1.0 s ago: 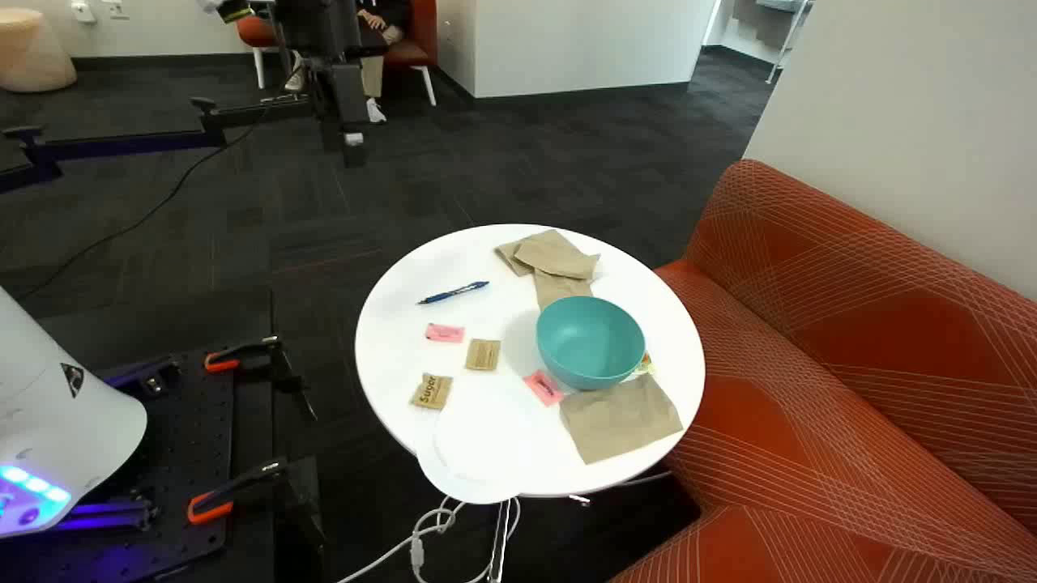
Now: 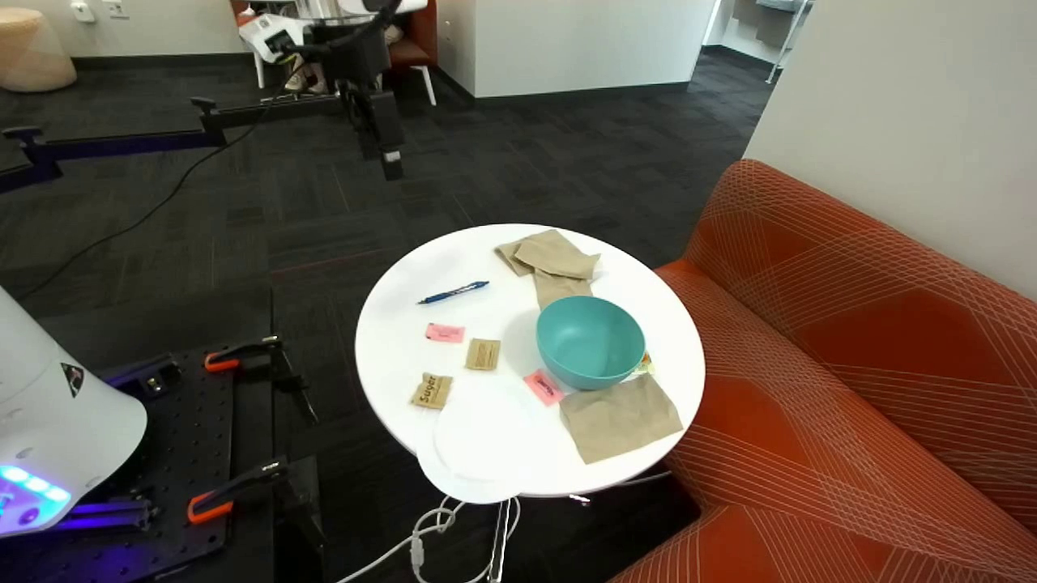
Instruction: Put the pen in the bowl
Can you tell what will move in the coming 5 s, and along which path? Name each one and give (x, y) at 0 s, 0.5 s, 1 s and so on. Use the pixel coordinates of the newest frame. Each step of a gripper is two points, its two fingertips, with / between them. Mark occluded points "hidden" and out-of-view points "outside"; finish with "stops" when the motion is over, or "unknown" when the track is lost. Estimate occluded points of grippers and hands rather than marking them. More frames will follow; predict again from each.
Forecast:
blue pen: (455, 291) (455, 291) (455, 291) (455, 291) (455, 291) (455, 291) (455, 291) (460, 290) (490, 286) (543, 280) (576, 295)
gripper: (397, 176)/(374, 158) (419, 224)/(401, 198) (443, 269)/(428, 238) (460, 285)/(443, 256) (471, 288)/(453, 262) (484, 295)/(465, 270) (484, 292)/(473, 278) (482, 287)/(479, 282) (521, 270)/(517, 266) (584, 265)/(580, 259) (621, 291)/(617, 284)

